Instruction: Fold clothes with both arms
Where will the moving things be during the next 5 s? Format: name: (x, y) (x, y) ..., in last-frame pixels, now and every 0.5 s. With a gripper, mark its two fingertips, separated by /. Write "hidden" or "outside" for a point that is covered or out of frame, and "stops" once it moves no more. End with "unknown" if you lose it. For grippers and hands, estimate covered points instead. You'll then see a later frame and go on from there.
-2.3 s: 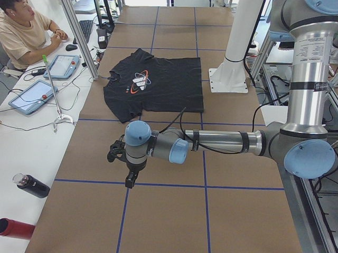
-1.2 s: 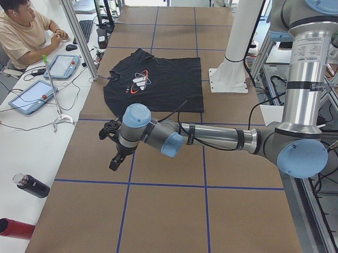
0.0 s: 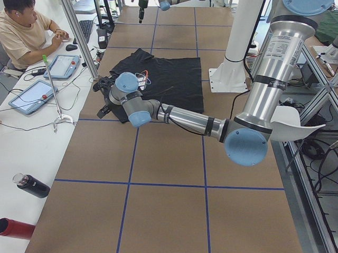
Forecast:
robot's right gripper: (141, 23)/(140, 18) (141, 41)/(142, 36) (141, 48)/(142, 44) (139, 50)/(140, 46) (139, 50)/(139, 47) (139, 50)/(139, 48) (139, 50)/(139, 49) (139, 50)/(139, 49) (137, 49)/(137, 49) (136, 53)/(136, 53) (137, 64)/(137, 64)

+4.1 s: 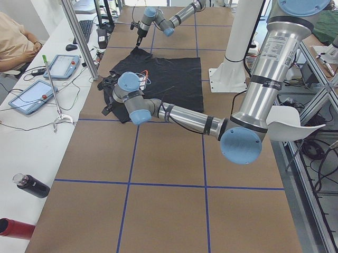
robot's left gripper: (107, 113)/(118, 103) (107, 113)/(119, 102) (107, 113)/(119, 102) (107, 114)/(119, 104) (109, 116)/(117, 104) (116, 121)/(120, 110) (118, 123)/(121, 114) (120, 123)/(122, 117) (121, 120)/(121, 120) (120, 112)/(121, 112) (121, 97)/(121, 97)
robot's right gripper: (136, 49)/(136, 49) (136, 56)/(137, 56) (137, 65)/(137, 65) (136, 66)/(137, 64) (134, 55)/(136, 48) (138, 37)/(139, 31) (141, 31)/(141, 26) stops

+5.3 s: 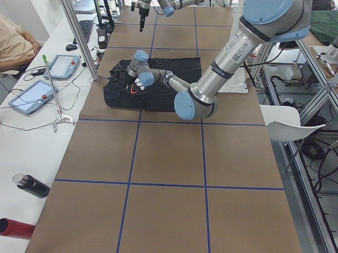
robot's left gripper: (122, 92)/(122, 92) (123, 92)/(123, 92) (125, 90)/(126, 84) (137, 90)/(141, 80) (159, 97)/(163, 86) (186, 105)/(187, 94) (203, 110)/(202, 99) (204, 111)/(204, 102) (204, 112)/(204, 104) (204, 112)/(203, 106) (202, 110)/(202, 109)
robot's right gripper: (141, 32)/(141, 26) (141, 32)/(141, 26) (142, 33)/(142, 27) (153, 40)/(154, 35) (176, 46)/(177, 41) (193, 51)/(193, 46) stops

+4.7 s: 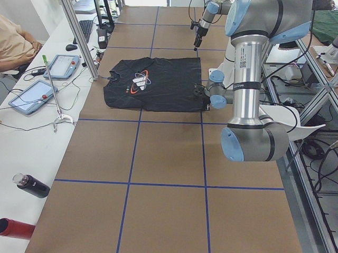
black t-shirt: (154, 85) (154, 85) (154, 85) (154, 85) (154, 85) (154, 85) (154, 85) (154, 85) (154, 84) (154, 82) (168, 80)
robot's left gripper: (203, 111)/(203, 108) (202, 110)/(202, 109) (202, 108)/(202, 108) (202, 107)/(202, 107) (202, 107)/(202, 106) (202, 107)/(202, 106) (202, 106)/(202, 106) (202, 105)/(202, 105) (202, 103)/(202, 103) (205, 91)/(205, 91) (214, 80)/(214, 80)
robot's right gripper: (195, 51)/(194, 46) (195, 51)/(194, 46) (196, 55)/(195, 49) (198, 58)/(198, 52) (200, 59)/(200, 55) (200, 60)/(200, 57) (200, 59)/(200, 58) (200, 59)/(200, 58) (198, 58)/(198, 58) (202, 49)/(202, 49) (216, 37)/(216, 37)

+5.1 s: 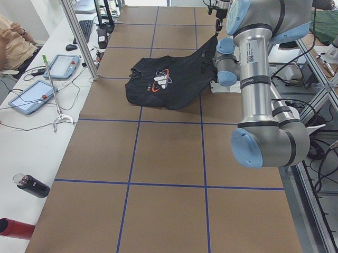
black t-shirt: (170, 80) (165, 81) (160, 82) (156, 83) (154, 82) (153, 81) stops
robot's left gripper: (215, 80)/(215, 79) (198, 86)/(198, 85) (167, 87)/(167, 87) (150, 84)/(150, 84) (137, 91)/(137, 90) (132, 97)/(132, 97) (130, 100)/(131, 100) (129, 98)/(130, 95) (132, 99)/(137, 90) (146, 105)/(151, 95) (164, 110)/(168, 99)
robot's right gripper: (216, 36)/(216, 36) (202, 42)/(202, 42) (182, 41)/(182, 41) (170, 36)/(170, 36) (160, 38)/(160, 38) (154, 42)/(154, 42) (151, 44)/(151, 44) (148, 46)/(149, 45) (146, 46)/(150, 40) stops

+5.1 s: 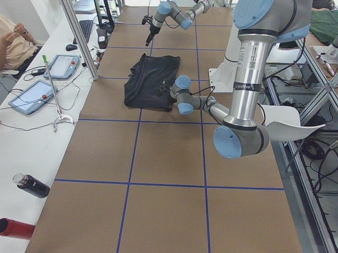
black t-shirt: (152, 83) (151, 83) (150, 84) (147, 87) (140, 92) (134, 97) (132, 99) stops
robot's left gripper: (166, 110)/(169, 99) (169, 109)/(171, 102) (169, 106)/(169, 106) (151, 113)/(151, 113) (114, 120)/(114, 119) (97, 116)/(98, 115) (93, 121)/(101, 114) (95, 123)/(105, 114) stops
robot's right gripper: (147, 46)/(151, 40) (147, 46)/(151, 41) (147, 46)/(151, 41) (148, 48)/(152, 42) (149, 49)/(153, 43) (150, 50)/(153, 45) (146, 59)/(149, 53) (141, 70)/(146, 65) (145, 77)/(149, 72) (148, 80)/(151, 76) (149, 80)/(151, 77)

